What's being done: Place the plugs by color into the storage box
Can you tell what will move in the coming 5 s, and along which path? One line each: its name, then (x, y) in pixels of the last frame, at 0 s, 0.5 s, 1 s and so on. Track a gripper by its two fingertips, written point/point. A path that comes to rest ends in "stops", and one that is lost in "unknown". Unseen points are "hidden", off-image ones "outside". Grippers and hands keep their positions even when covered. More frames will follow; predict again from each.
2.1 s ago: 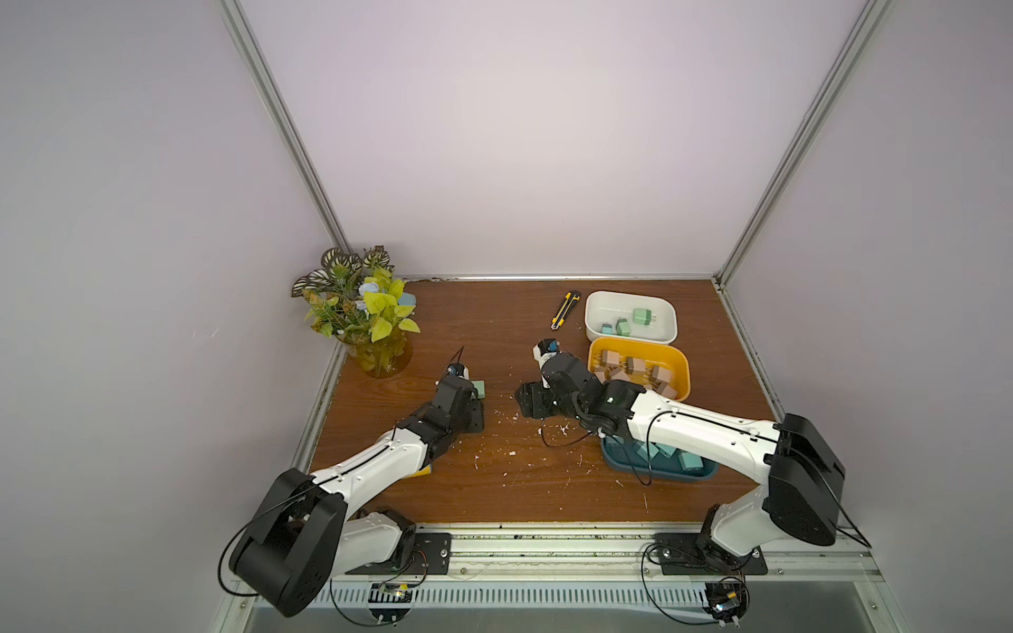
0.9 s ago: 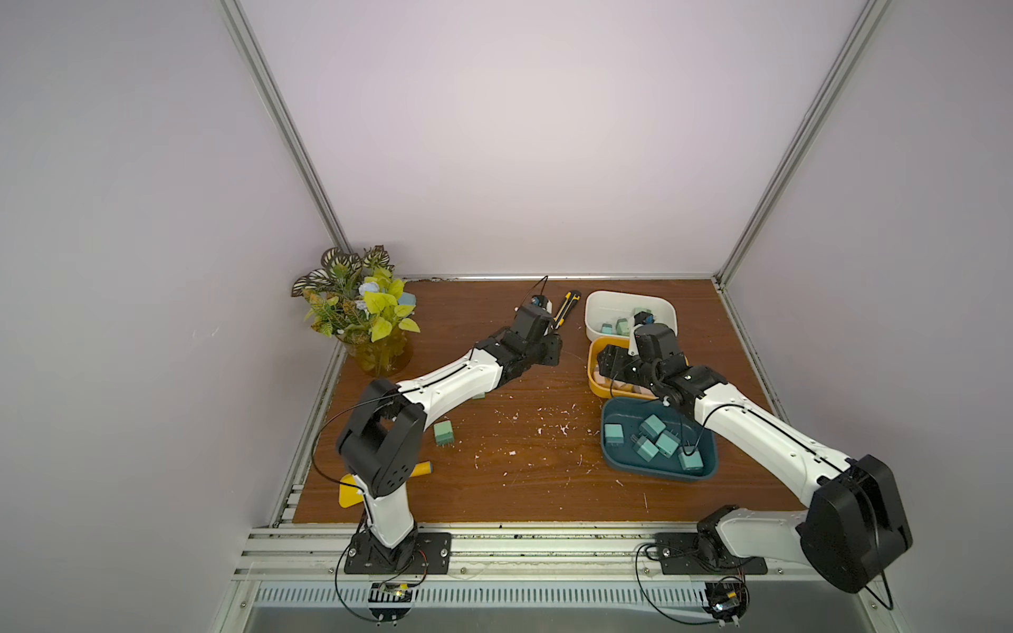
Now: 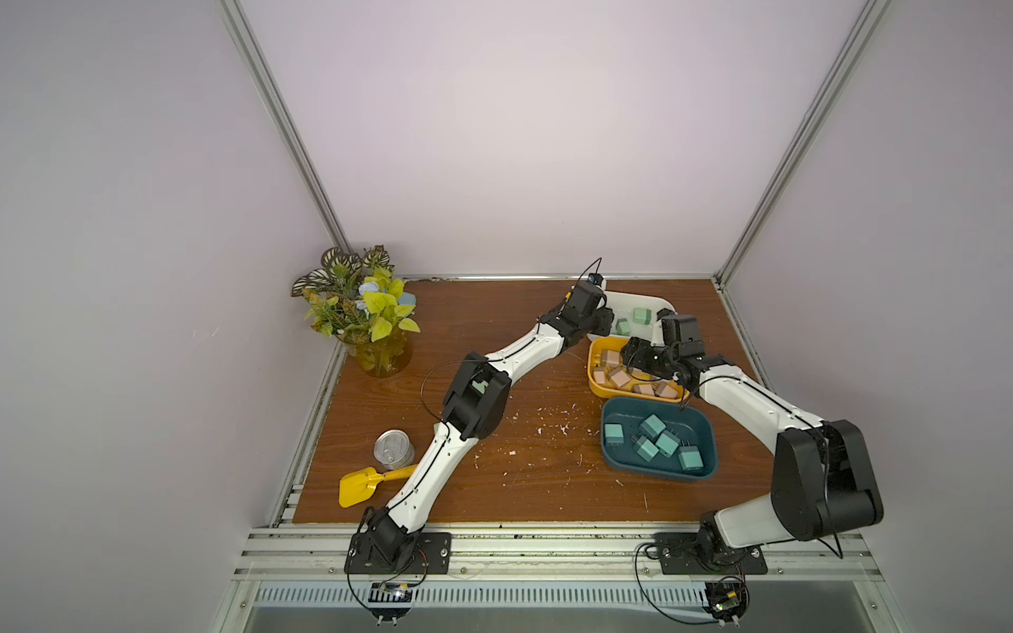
robot's left gripper: (600, 315)/(614, 317) (601, 315)/(617, 317) (603, 310)/(620, 312) (573, 321)/(591, 324) (522, 354)/(540, 357) (486, 385)/(506, 386) (469, 413)/(490, 412) (449, 409)/(469, 405) stops
robot's right gripper: (623, 349)/(645, 358) (621, 348)/(643, 356) (621, 343)/(641, 351) (584, 359)/(604, 364) (553, 380)/(575, 381) (521, 384)/(544, 383) (504, 386)/(528, 383) (482, 385)/(506, 379) (468, 390)/(492, 383) (461, 390)/(484, 383) (465, 392)/(482, 386)

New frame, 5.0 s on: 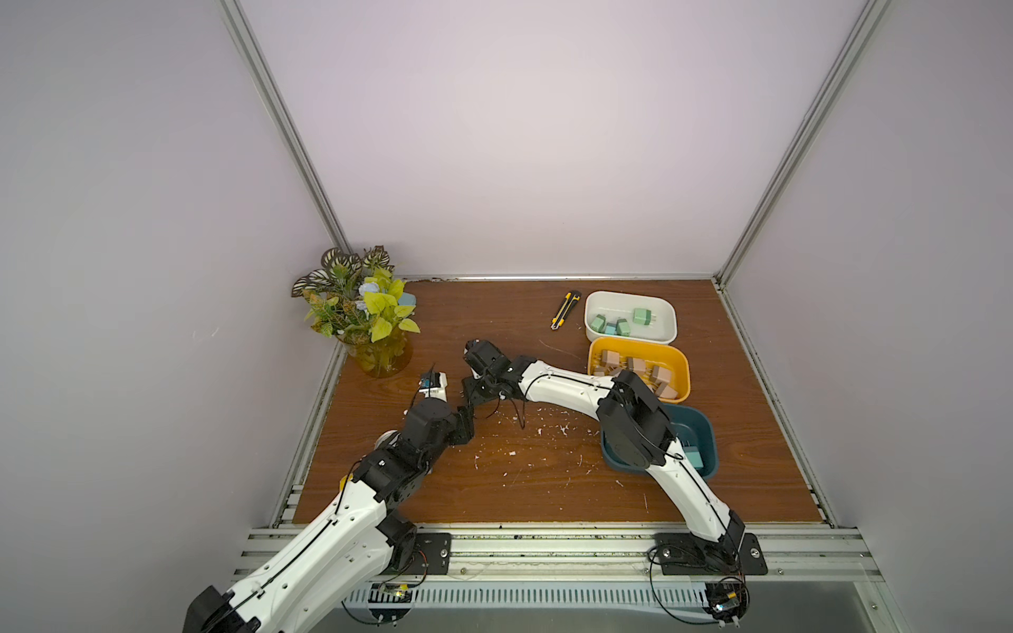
robot's left gripper: (449, 409)/(472, 406) (450, 410)/(473, 407) (452, 410)/(474, 407) (459, 404)/(481, 401) (480, 398)/(499, 396) (518, 381)/(536, 380) (566, 354)/(582, 353) (584, 350)/(599, 349) (577, 354)/(594, 353) (538, 361)/(556, 362) (464, 404)/(488, 402)
robot's right gripper: (465, 392)/(482, 386) (470, 396)/(486, 391) (476, 393)/(492, 388) (483, 383)/(500, 378) (513, 368)/(529, 365) (561, 345)/(578, 345) (613, 329)/(628, 332) (635, 317)/(656, 324) (637, 318)/(659, 327) (595, 342)/(617, 347) (524, 391)/(545, 388)

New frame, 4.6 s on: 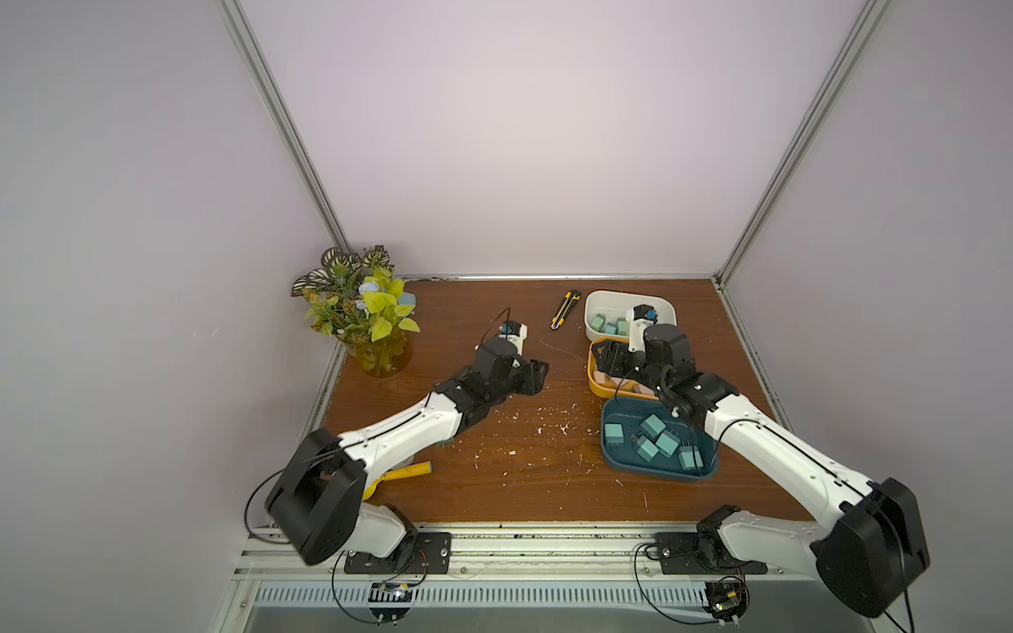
robot's left gripper: (526, 367)/(546, 368) (460, 409)/(484, 406) (439, 433)/(462, 426) (434, 438)/(455, 431) (434, 436)/(455, 429) (437, 434)/(456, 428) (438, 436)/(456, 430) (444, 430)/(460, 425) (456, 414)/(473, 411) (510, 364)/(526, 364) (579, 310)/(595, 312)
robot's right gripper: (593, 347)/(615, 351) (511, 395)/(532, 391) (487, 424)/(508, 416) (490, 423)/(511, 415) (489, 427)/(511, 419) (492, 425)/(511, 418) (498, 425)/(516, 418) (504, 423)/(522, 415) (518, 404)/(537, 398) (567, 363)/(586, 363) (611, 347)/(628, 350)

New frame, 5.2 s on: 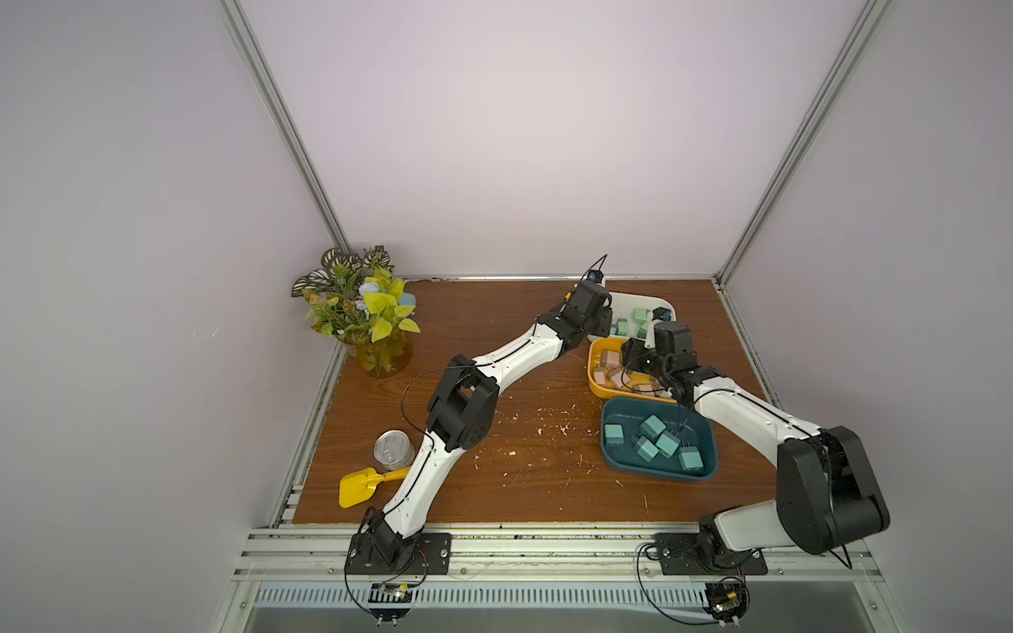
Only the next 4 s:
robot's left gripper: (592, 311)/(607, 314) (610, 316)/(624, 316) (607, 309)/(627, 311) (555, 296)/(579, 299) (438, 361)/(464, 361) (386, 398)/(416, 391) (409, 382)/(443, 384) (394, 367)/(433, 363) (393, 367)/(432, 362)
robot's right gripper: (622, 346)/(638, 350) (644, 351)/(658, 356) (640, 350)/(654, 356) (652, 338)/(675, 345) (677, 389)/(702, 397) (665, 381)/(689, 383) (662, 370)/(686, 369) (659, 366)/(698, 367) (662, 367)/(701, 370)

